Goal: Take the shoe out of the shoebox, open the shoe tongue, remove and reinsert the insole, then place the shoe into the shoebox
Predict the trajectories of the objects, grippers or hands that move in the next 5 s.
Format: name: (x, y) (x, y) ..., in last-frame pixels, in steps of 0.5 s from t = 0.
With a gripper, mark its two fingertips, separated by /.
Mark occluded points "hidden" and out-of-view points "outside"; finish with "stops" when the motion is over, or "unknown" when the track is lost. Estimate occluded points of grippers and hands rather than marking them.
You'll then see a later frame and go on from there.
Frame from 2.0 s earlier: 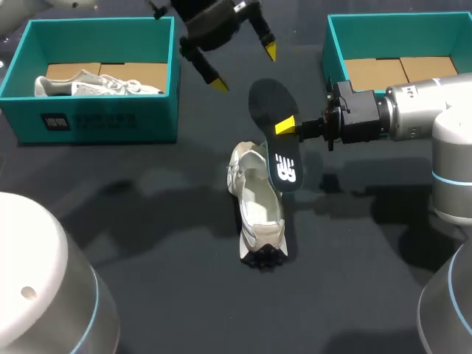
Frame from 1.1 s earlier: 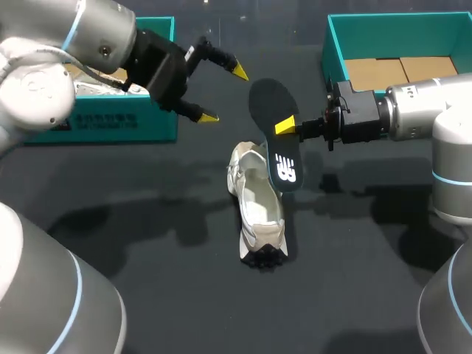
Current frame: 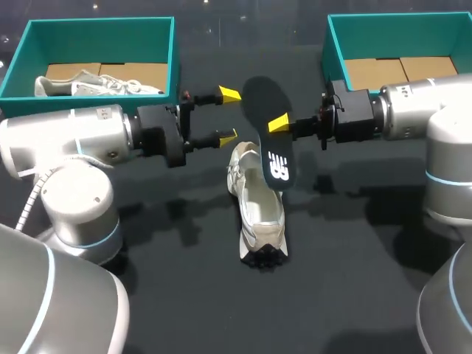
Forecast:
black insole: (270, 132) (266, 135) (262, 135) (260, 135) (260, 136) (257, 136) (241, 145) (225, 151) (227, 163) (228, 175) (229, 182)
robot's left gripper: (239, 100)/(235, 133) (244, 96)/(243, 128) (259, 103)/(258, 121) (265, 112)/(263, 121) (267, 119)/(266, 122) (264, 118)/(264, 120) (244, 126)/(244, 127) (231, 136)/(231, 138) (233, 147)/(233, 149) (244, 167)/(244, 170) (239, 163)/(239, 165)
robot's right gripper: (269, 129)/(269, 131) (263, 132)/(264, 134) (259, 133)/(259, 135) (259, 135)/(259, 136) (260, 132)/(260, 134) (263, 128)/(264, 139) (280, 121)/(280, 151) (296, 131)/(294, 147) (299, 137)/(298, 150) (326, 159)/(327, 159) (326, 156)/(330, 156)

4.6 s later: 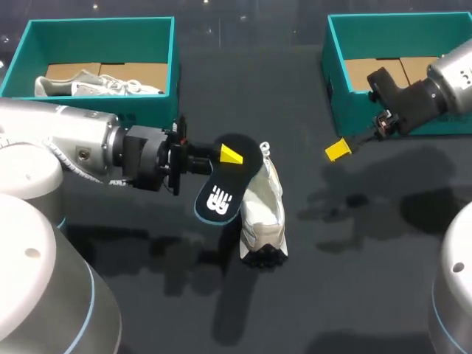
black insole: (228, 178) (229, 183) (231, 194) (235, 212) (242, 226) (261, 224) (267, 219) (268, 214) (261, 213) (260, 212) (265, 210)
robot's left gripper: (242, 165)/(241, 167) (239, 163)/(239, 165) (243, 179)/(243, 181) (243, 210)/(243, 213) (254, 211)/(254, 214) (269, 217)/(269, 219) (278, 216)/(278, 219) (274, 211)/(274, 214) (263, 212)/(263, 215) (262, 214)/(262, 216) (271, 211)/(271, 214)
robot's right gripper: (327, 159)/(330, 159) (326, 156)/(330, 156) (333, 179)/(334, 163) (335, 212)/(338, 178) (325, 227)/(330, 188) (320, 231)/(325, 195) (316, 232)/(321, 197) (306, 240)/(308, 205) (298, 239)/(300, 204) (294, 241)/(297, 207) (292, 241)/(295, 208)

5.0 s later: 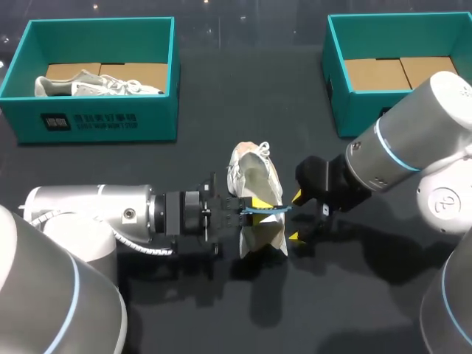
robot's left gripper: (271, 211)/(271, 214) (275, 209)/(275, 212) (271, 208)/(272, 210) (275, 210)/(275, 212) (278, 207)/(278, 210) (269, 210)/(269, 212) (265, 209)/(265, 211) (266, 205)/(266, 207) (265, 195)/(266, 208) (271, 198)/(271, 208) (273, 205)/(273, 208)

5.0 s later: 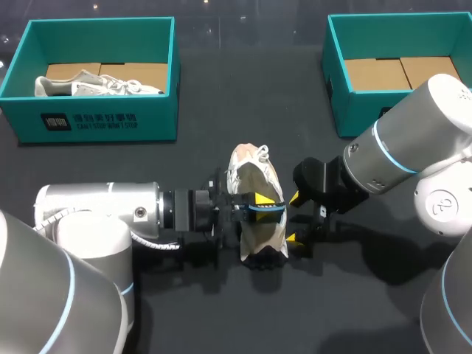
black insole: (263, 207) (259, 203) (259, 202) (258, 200) (258, 199) stops
robot's left gripper: (273, 205)/(273, 208) (266, 207)/(267, 209) (268, 200)/(268, 206) (269, 195)/(271, 207) (268, 210)/(268, 212) (266, 204)/(266, 206) (270, 196)/(271, 213) (265, 207)/(265, 210) (270, 200)/(270, 209) (269, 206)/(269, 211) (268, 205)/(268, 207)

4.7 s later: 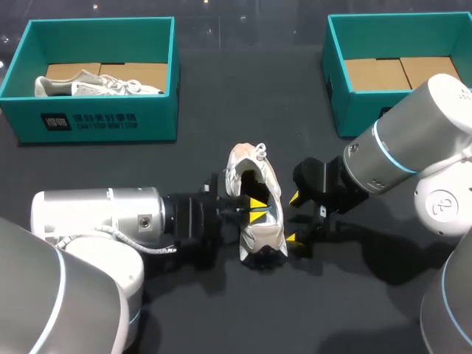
robot's left gripper: (265, 209)/(265, 212) (271, 199)/(271, 207) (265, 198)/(263, 217) (251, 201)/(247, 221) (229, 193)/(222, 213) (204, 187)/(197, 196) (190, 186)/(190, 186) (214, 186)/(214, 186) (235, 194)/(235, 194) (246, 215)/(246, 215) (252, 222)/(252, 222)
robot's right gripper: (290, 243)/(292, 210) (290, 243)/(292, 210) (290, 243)/(292, 210) (301, 238)/(304, 205) (331, 231)/(334, 199) (337, 231)/(339, 198) (354, 219)/(359, 188) (363, 218)/(368, 186) stops

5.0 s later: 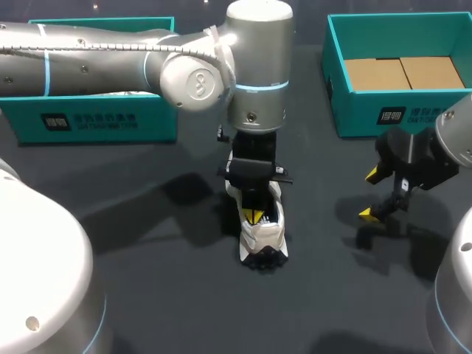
robot's left gripper: (252, 222)/(252, 222) (259, 232)/(259, 232) (263, 226)/(263, 226) (256, 237)/(256, 237) (262, 227)/(262, 227) (260, 236)/(260, 236) (263, 213)/(263, 213) (254, 208)/(254, 208) (266, 204)/(248, 207) (279, 204)/(240, 211) (278, 195)/(238, 202)

